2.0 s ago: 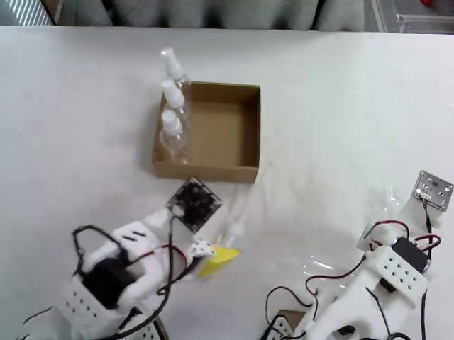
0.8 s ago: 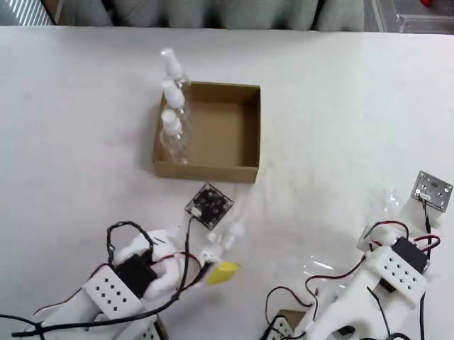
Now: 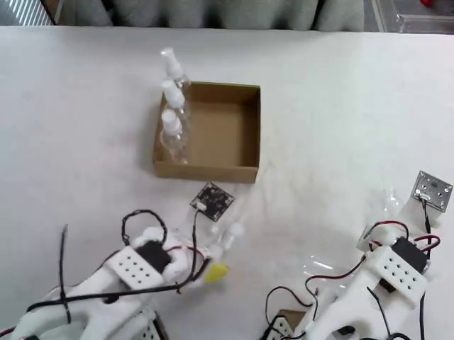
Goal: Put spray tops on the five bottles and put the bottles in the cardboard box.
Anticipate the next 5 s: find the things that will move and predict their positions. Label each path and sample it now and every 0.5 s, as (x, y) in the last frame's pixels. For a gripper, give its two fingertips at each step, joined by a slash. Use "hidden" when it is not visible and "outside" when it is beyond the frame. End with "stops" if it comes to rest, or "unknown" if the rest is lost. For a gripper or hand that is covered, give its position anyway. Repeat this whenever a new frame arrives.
white spray top with tube: hidden (199, 245) (142, 218) (75, 212) (60, 211) (55, 206) (52, 201) (50, 200) (53, 198) (58, 196) (63, 194)
left gripper: (200, 242)/(228, 268) (201, 246)/(215, 258) (147, 223)/(157, 230) (75, 214)/(85, 220) (59, 213)/(69, 218) (53, 211)/(65, 214) (46, 209)/(57, 212) (40, 209)/(51, 213) (40, 209)/(52, 214) (43, 208)/(58, 214) (46, 207)/(63, 214)

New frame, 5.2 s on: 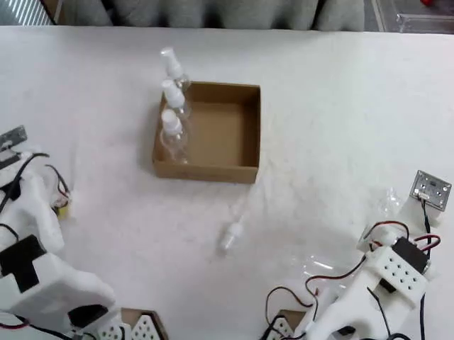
white spray top with tube: (65, 193) (75, 193) (86, 194) (96, 194) stops
white spray top with tube: (235, 228) (235, 228) (235, 228) (235, 228) (235, 228) (233, 229) (227, 230) (200, 227) (144, 222) (116, 222) hidden
left gripper: (47, 206)/(65, 214) (106, 210)/(124, 220) (166, 215)/(183, 226) (226, 219)/(241, 232) (224, 220)/(241, 235) (222, 222)/(235, 240) (219, 227)/(223, 248) (192, 227)/(192, 248) (138, 224)/(142, 247) (108, 225)/(117, 249) (104, 222)/(114, 242)

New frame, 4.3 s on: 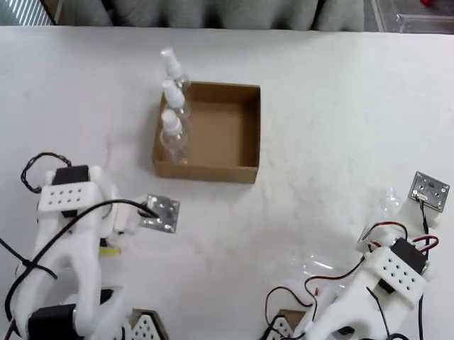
white spray top with tube: (116, 222) hidden hidden hidden hidden hidden hidden (116, 211) (121, 202) (124, 201) (127, 200)
left gripper: (110, 227)/(118, 252) (106, 223)/(115, 245) (102, 220)/(113, 238) (98, 216)/(116, 227) (96, 218)/(113, 228) (96, 220)/(114, 230) (96, 222)/(117, 233) (101, 205)/(119, 208) (115, 184)/(136, 185) (119, 187)/(141, 186) (124, 191)/(145, 186)

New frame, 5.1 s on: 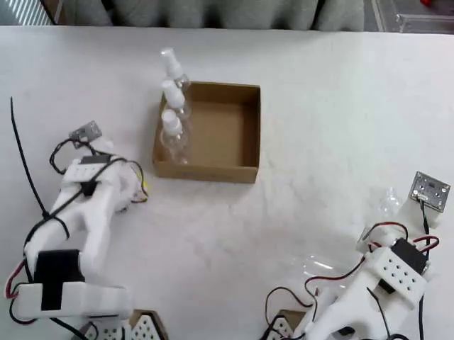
white spray top with tube: (128, 200) (130, 206) (133, 211) (134, 216) (132, 216) (128, 218) (128, 218) (128, 218) (128, 218) (128, 218) (117, 165)
clear plastic bottle: (382, 216) (382, 216) (382, 216) (382, 216) (382, 216) (383, 216) (388, 216) (389, 216) hidden hidden (392, 206)
left gripper: (125, 191)/(146, 186) (124, 194)/(147, 193) (123, 197)/(148, 200) (122, 200)/(149, 205) (124, 199)/(149, 203) (125, 198)/(143, 200) (125, 198)/(143, 200) (125, 198)/(143, 200) (125, 198)/(143, 200) (125, 198)/(143, 200) (116, 164)/(134, 166)
right gripper: (379, 228)/(399, 235) (379, 228)/(399, 235) (379, 228)/(399, 235) (379, 228)/(399, 235) (380, 229)/(401, 235) (385, 231)/(408, 235) (390, 223)/(419, 225) (380, 218)/(414, 219) (374, 215)/(409, 216) (376, 210)/(410, 212) (378, 210)/(412, 213)

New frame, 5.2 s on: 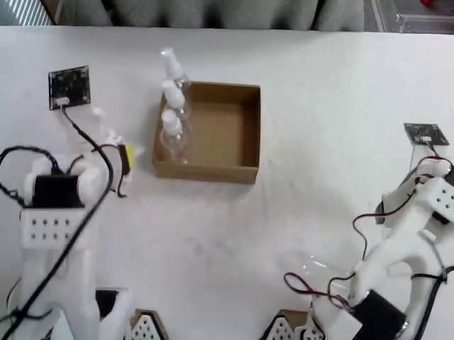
white spray top with tube: (111, 130) (110, 100) (96, 108) (92, 85) (145, 81) (168, 99) (187, 119) (222, 166) (226, 173) (228, 178) (229, 178)
clear plastic bottle: (392, 206) (359, 183) (281, 188) (248, 199) (242, 206) (242, 206) (242, 206) (242, 206) (247, 204) stops
left gripper: (110, 142)/(128, 144) (99, 92)/(122, 89) (84, 93)/(111, 90) (67, 64)/(96, 52) (120, 59)/(155, 53) (146, 76)/(179, 72) (168, 100)/(198, 99) (209, 150)/(236, 158) (213, 155)/(254, 174) (213, 161)/(261, 189) (186, 173)/(233, 204)
right gripper: (379, 211)/(413, 214) (343, 183)/(379, 187) (261, 183)/(299, 172) (219, 196)/(255, 171) (211, 204)/(245, 177) (211, 204)/(245, 177) (212, 205)/(246, 178) (212, 206)/(248, 180) (217, 201)/(253, 176) (219, 198)/(255, 174) (219, 198)/(256, 173)

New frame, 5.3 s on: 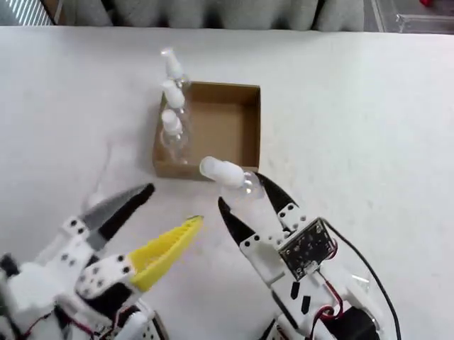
white spray top with tube: (229, 178) (229, 178) (229, 178) (234, 177) (234, 177) (255, 153) (272, 119) (231, 119) (238, 144) (247, 151) (255, 113)
clear plastic bottle: (250, 203) (250, 203) (250, 203) (250, 203) (250, 203) (264, 180) (273, 149) (232, 151) (235, 171) (234, 169) (244, 132)
left gripper: (152, 186)/(202, 217) (168, 162)/(196, 179) (184, 138)/(190, 141) (204, 141)/(209, 144) (208, 142)/(213, 146) (210, 162)/(215, 166) (221, 191)/(225, 195) (241, 204)/(246, 209) (242, 205)/(246, 210) (219, 198)/(224, 203) (127, 174)/(133, 176)
right gripper: (220, 197)/(257, 173) (220, 197)/(257, 173) (220, 197)/(257, 173) (220, 197)/(257, 173) (220, 197)/(257, 173) (235, 169)/(274, 151) (246, 133)/(287, 122) (206, 139)/(248, 129) (213, 161)/(256, 150) (219, 154)/(266, 146) (231, 115)/(271, 110)

